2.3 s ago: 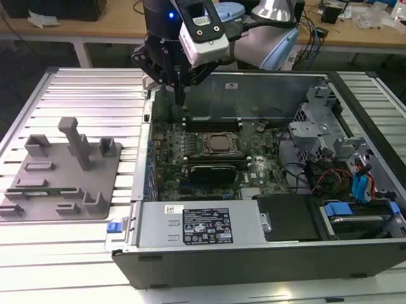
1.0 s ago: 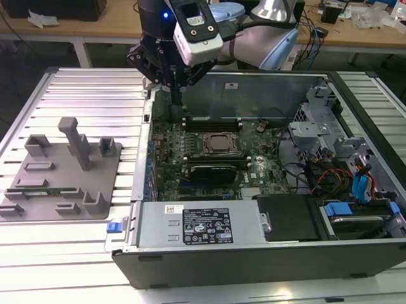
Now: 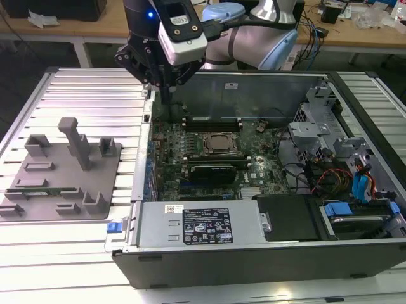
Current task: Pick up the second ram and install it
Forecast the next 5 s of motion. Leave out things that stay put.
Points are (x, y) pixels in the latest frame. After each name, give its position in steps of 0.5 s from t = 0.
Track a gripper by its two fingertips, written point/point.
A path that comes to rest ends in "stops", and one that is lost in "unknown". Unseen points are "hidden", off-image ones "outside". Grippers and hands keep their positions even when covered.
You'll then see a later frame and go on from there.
gripper: (165, 112)/(165, 112) (160, 112)/(160, 112) (153, 113)/(153, 113) (145, 113)/(145, 113) (138, 113)/(138, 113) (131, 113)/(131, 113) (125, 113)/(125, 113) (119, 113)/(119, 113) (113, 114)/(113, 114) (104, 114)/(104, 114) (97, 114)/(97, 114)

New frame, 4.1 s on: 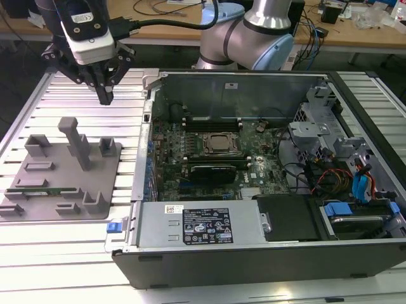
gripper: (111, 114)/(111, 114) (102, 114)/(102, 114) (95, 114)/(95, 114) (85, 115)/(85, 115) (78, 117)/(78, 117) (72, 118)/(72, 118) (65, 119)/(65, 119) (57, 120)/(57, 120) (52, 121)/(52, 121) (50, 123)/(50, 123) (47, 127)/(47, 127)

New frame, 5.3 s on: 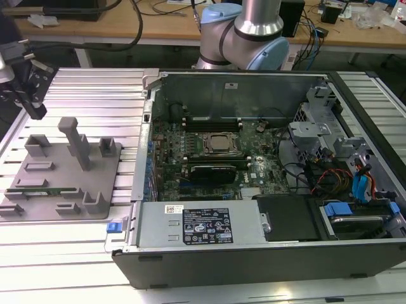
gripper: (46, 129)/(46, 129) (45, 131)/(45, 131) (43, 134)/(43, 134) (43, 138)/(43, 138) (41, 144)/(41, 144) (41, 150)/(41, 150) (42, 157)/(42, 157) stops

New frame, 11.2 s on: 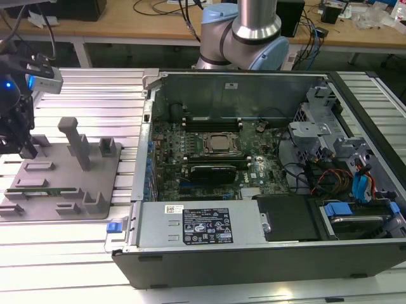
gripper: (38, 166)/(38, 166) (38, 167)/(38, 167) (37, 169)/(37, 169) (37, 171)/(37, 171) (36, 173)/(36, 173) (36, 174)/(36, 174) (35, 178)/(35, 178) (36, 183)/(36, 183) (37, 188)/(37, 188) (37, 190)/(37, 190) (39, 185)/(35, 196)

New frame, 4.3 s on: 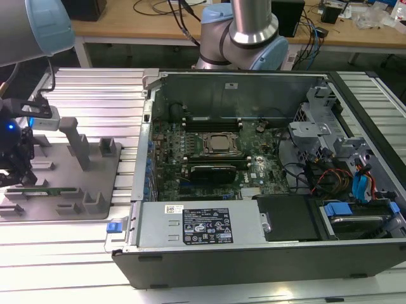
gripper: (37, 189)/(37, 189) (38, 189)/(37, 191) (39, 186)/(36, 196) (41, 189)/(38, 200) (43, 190)/(40, 201) (43, 191)/(40, 201) (43, 191)/(41, 201) stops

